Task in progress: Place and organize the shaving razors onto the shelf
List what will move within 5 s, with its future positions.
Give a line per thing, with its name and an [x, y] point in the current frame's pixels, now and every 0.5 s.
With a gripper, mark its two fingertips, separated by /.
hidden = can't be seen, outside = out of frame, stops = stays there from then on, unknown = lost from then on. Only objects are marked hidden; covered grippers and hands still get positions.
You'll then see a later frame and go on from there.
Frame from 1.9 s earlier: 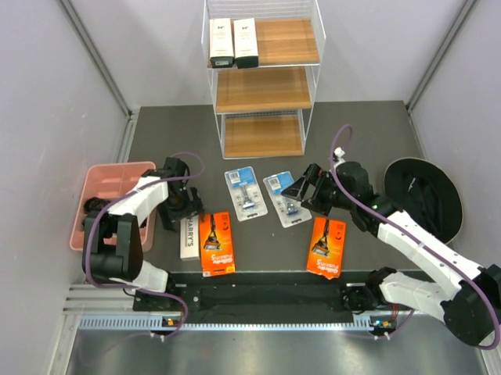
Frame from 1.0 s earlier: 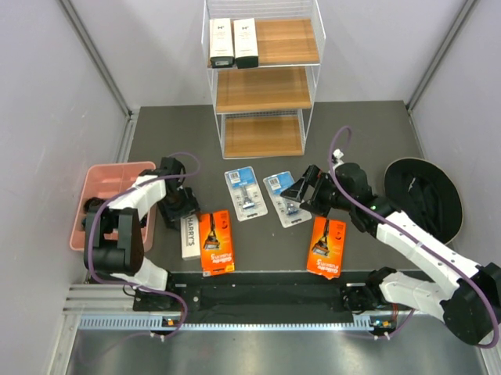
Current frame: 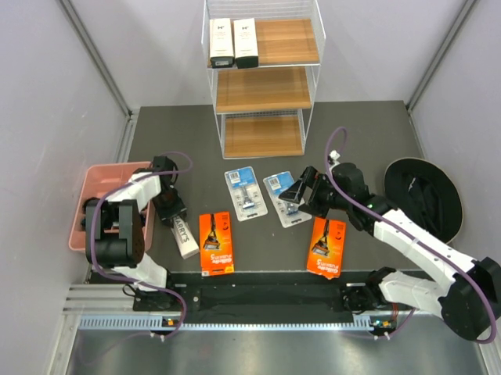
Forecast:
white Harry's razor box: [182, 234] [191, 194] [210, 188] [218, 187] [219, 185] [219, 185] [222, 186] [235, 184] [250, 165] [264, 137] [276, 96]
robot's left gripper: [174, 226]/[183, 222] [181, 183]/[190, 177] [201, 182]/[207, 174] [209, 180]/[214, 171] [212, 179]/[216, 171] [211, 181]/[217, 170] [208, 182]/[221, 163] [193, 175]/[211, 160] [181, 180]/[203, 167] [169, 178]/[196, 168] [169, 178]/[197, 170]
robot's right gripper: [280, 196]/[298, 207] [278, 191]/[295, 200] [263, 195]/[283, 201] [225, 213]/[248, 213] [225, 203]/[238, 204] [228, 204]/[235, 205] [228, 204]/[236, 204] [238, 204]/[245, 205] [265, 187]/[271, 189] [269, 167]/[274, 170] [279, 129]/[284, 133]

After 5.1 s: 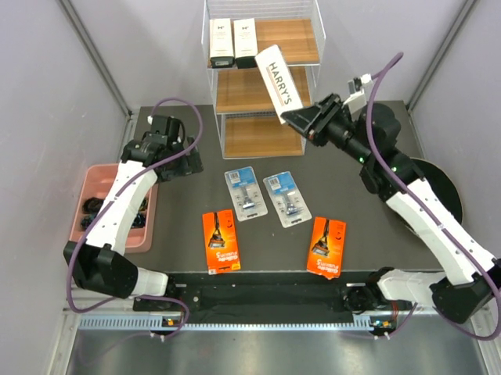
white Harry's razor box: [279, 84] [283, 38] [274, 39] [271, 41] [269, 45] [269, 45] [269, 45] [270, 44] [269, 40] stops
robot's left gripper: [170, 178]/[198, 171] [173, 179]/[200, 171] [174, 179]/[201, 172] [177, 178]/[205, 171] [181, 169]/[210, 162] [220, 131]/[240, 129] [267, 90]/[274, 90] [277, 74]/[283, 73] [268, 69]/[276, 67] [267, 74]/[283, 73] [250, 88]/[273, 90]
robot's right gripper: [284, 114]/[287, 119] [286, 60]/[289, 67] [273, 62]/[276, 70] [269, 60]/[270, 68] [263, 55]/[266, 71] [261, 48]/[265, 73] [264, 55]/[270, 79] [275, 56]/[281, 79] [290, 60]/[296, 82] [294, 67]/[302, 88] [297, 79]/[306, 98]

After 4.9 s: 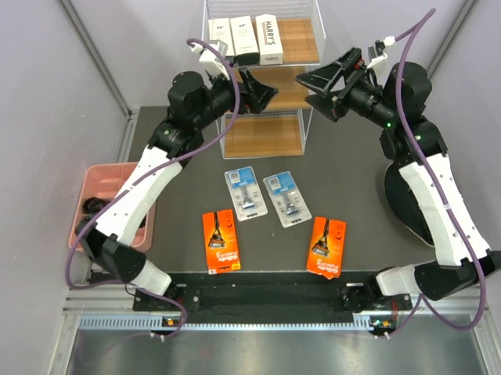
blue razor blister pack: [246, 194] [246, 194] [246, 194] [246, 194] [246, 194] [247, 193] [249, 192] [249, 191] [252, 197] [261, 207] [261, 199]
robot's left gripper: [252, 86]/[275, 88] [235, 125]/[260, 126] [228, 175]/[252, 172] [227, 194]/[249, 188] [234, 202]/[251, 198] [241, 193]/[254, 189] [246, 191]/[251, 190] [247, 190]/[248, 190] [249, 187]/[250, 187] [258, 205]/[260, 205] [259, 198]/[261, 197]
robot's right gripper: [296, 78]/[306, 97] [295, 118]/[308, 135] [295, 159]/[312, 172] [289, 177]/[308, 189] [289, 180]/[308, 192] [289, 183]/[309, 195] [290, 186]/[309, 198] [289, 186]/[309, 198] [289, 185]/[308, 197] [284, 187]/[302, 198] [278, 201]/[296, 207]

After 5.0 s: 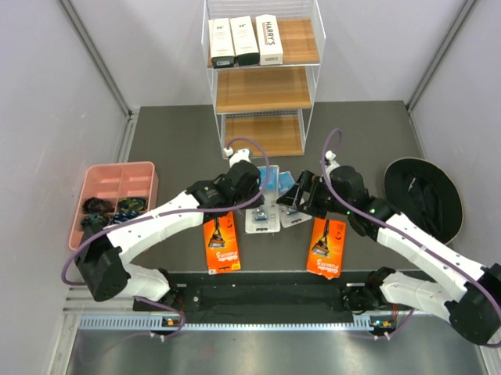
blue razor blister pack: [262, 199] [250, 190] [252, 189] [250, 186] [250, 187] [249, 189] [250, 187] [254, 184] [257, 180] [256, 171] [253, 139]
robot's left gripper: [259, 198]/[261, 197] [244, 191]/[245, 190] [249, 187]/[250, 186] [248, 184]/[248, 183] [246, 186]/[247, 185] [246, 190]/[247, 189] [248, 186]/[248, 185] [236, 192]/[247, 173] [194, 184]/[216, 169] [180, 196]/[204, 182] [180, 201]/[205, 188]
robot's right gripper: [278, 201]/[296, 207] [272, 209]/[291, 213] [260, 215]/[277, 216] [257, 212]/[271, 213] [256, 207]/[267, 207] [255, 211]/[261, 211] [256, 207]/[256, 207] [259, 204]/[259, 204] [262, 201]/[262, 201] [261, 199]/[261, 199] [256, 163]/[256, 163]

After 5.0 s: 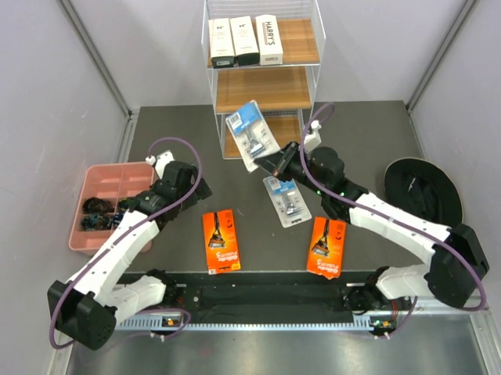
blue razor blister pack: [253, 136] [249, 115] [245, 102] [240, 93] [236, 92] [235, 91] [233, 89] [233, 86] [233, 87] [233, 90] [233, 93]
robot's left gripper: [180, 202]/[205, 189] [181, 204]/[206, 191] [181, 203]/[206, 190] [181, 203]/[206, 190] [183, 204]/[207, 192] [183, 204]/[208, 192] [184, 205]/[208, 193] [184, 206]/[208, 193] [185, 208]/[210, 196] [187, 210]/[212, 198] [189, 212]/[213, 200]
robot's right gripper: [256, 160]/[256, 160] [252, 135]/[252, 135] [242, 120]/[242, 120] [236, 112]/[236, 112] [232, 110]/[232, 112] [226, 106]/[229, 112] [226, 108]/[226, 109] [224, 102]/[225, 106] [219, 96]/[224, 109] [220, 105]/[227, 120] [222, 113]/[230, 127]

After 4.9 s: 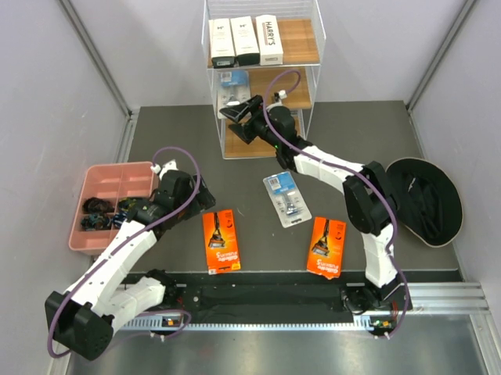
robot's left gripper: [189, 211]/[213, 199] [189, 212]/[213, 200] [191, 214]/[215, 202] [205, 216]/[228, 205] [221, 216]/[244, 207] [219, 215]/[243, 206] [217, 215]/[241, 207] [217, 215]/[241, 207] [218, 214]/[242, 206] [239, 205]/[260, 197] [251, 195]/[267, 188]
robot's right gripper: [221, 112]/[229, 126] [228, 120]/[236, 134] [230, 145]/[242, 156] [271, 202]/[289, 207] [296, 213]/[315, 215] [289, 201]/[302, 202] [282, 195]/[291, 195] [286, 196]/[287, 196] [285, 194]/[286, 194] [286, 196]/[288, 195] [273, 207]/[275, 207]

